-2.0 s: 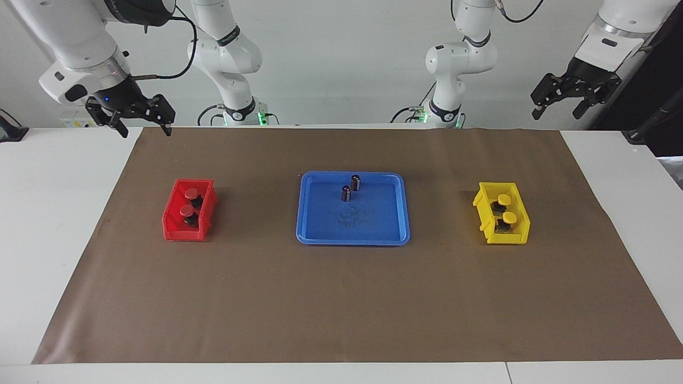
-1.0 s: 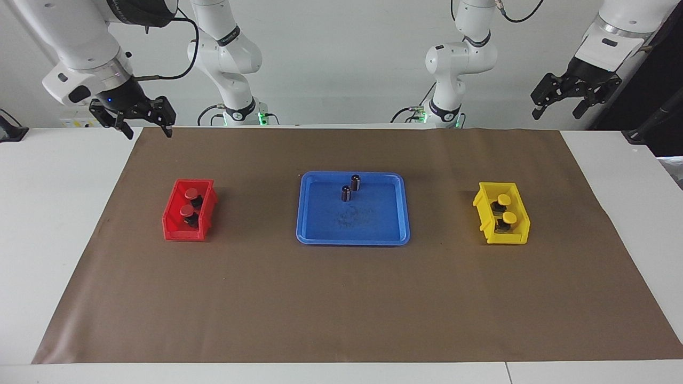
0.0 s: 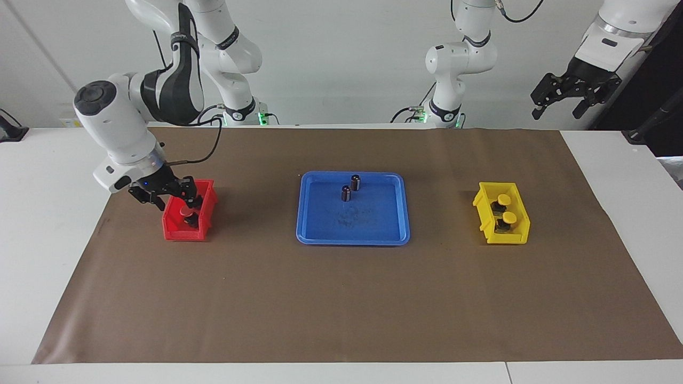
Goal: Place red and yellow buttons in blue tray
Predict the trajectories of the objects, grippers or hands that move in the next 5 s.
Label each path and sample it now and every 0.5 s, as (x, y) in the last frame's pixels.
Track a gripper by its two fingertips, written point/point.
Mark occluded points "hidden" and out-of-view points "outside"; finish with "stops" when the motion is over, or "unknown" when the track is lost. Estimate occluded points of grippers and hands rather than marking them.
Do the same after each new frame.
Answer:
red push button: (189, 214) (189, 214) (189, 214) (189, 214) (189, 214) (189, 214) (192, 209) (248, 205) (313, 209) (333, 214) (339, 215)
robot's left gripper: (538, 116)/(576, 115) (538, 116)/(577, 115) (539, 115)/(577, 113) (539, 115)/(577, 113) (539, 114)/(577, 113) (539, 114)/(577, 113) (537, 117)/(574, 115) (519, 172)/(547, 170) (506, 210)/(529, 209) (503, 218)/(526, 217) (504, 221)/(527, 219)
robot's right gripper: (165, 210)/(191, 208) (174, 214)/(197, 212) (171, 214)/(194, 212) (174, 215)/(196, 213) (176, 215)/(197, 213) (175, 214)/(192, 213) (179, 211)/(193, 209) (246, 200)/(262, 200) (321, 207)/(334, 208) (332, 213)/(345, 214) (302, 205)/(334, 209)

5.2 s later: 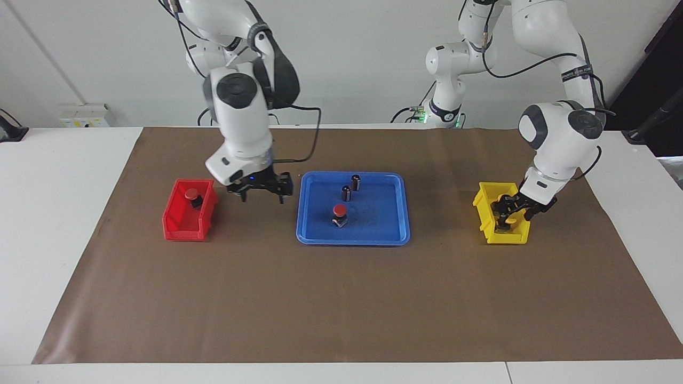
red push button: (194, 197) (194, 197) (194, 197) (194, 197) (194, 197) (192, 197) (187, 194) (198, 188) (277, 200) (305, 210) (312, 217)
yellow push button: (506, 222) (506, 222) (523, 207) (484, 190) (396, 194) (369, 204) (366, 213) stops
robot's left gripper: (504, 221)/(527, 219) (500, 222)/(521, 220) (508, 218)/(521, 218) (491, 186)/(506, 183) (377, 193)/(389, 189) (365, 203)/(377, 200) (360, 216)/(372, 213) (381, 202)/(411, 196) (492, 199)/(526, 197) (506, 199)/(533, 199) (495, 200)/(519, 199)
robot's right gripper: (246, 200)/(280, 201) (175, 193)/(202, 190) (181, 196)/(202, 193) (181, 198)/(200, 196) (181, 199)/(199, 196) (186, 199)/(199, 197) (178, 194)/(192, 192) (186, 186)/(201, 184) (268, 198)/(284, 198) (305, 215)/(318, 215) (304, 216)/(317, 216)

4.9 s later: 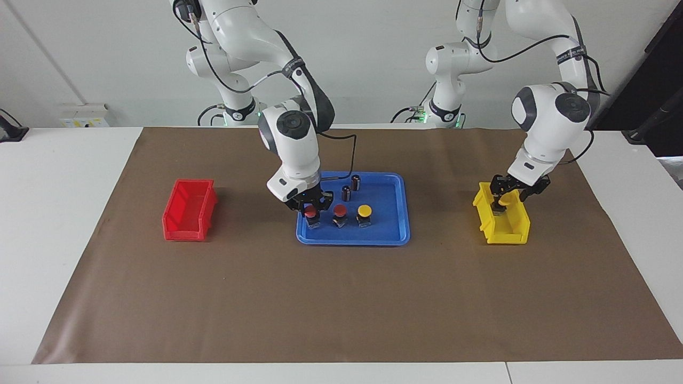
yellow push button: (501, 204) (501, 204) (501, 204) (501, 204) (501, 203) (501, 197) (431, 200) (391, 208) (387, 213) stops
robot's left gripper: (498, 201)/(522, 200) (493, 200)/(517, 199) (493, 200)/(515, 199) (495, 200)/(515, 199) (497, 202)/(509, 201) (508, 190)/(522, 189) (409, 195)/(421, 193) (379, 209)/(391, 207) (383, 211)/(395, 209) (386, 205)/(415, 200) (427, 193)/(459, 188)
robot's right gripper: (304, 216)/(317, 216) (300, 216)/(318, 216) (256, 205)/(289, 208) (161, 154)/(197, 160) (114, 135)/(152, 138) (117, 136)/(156, 138) stops

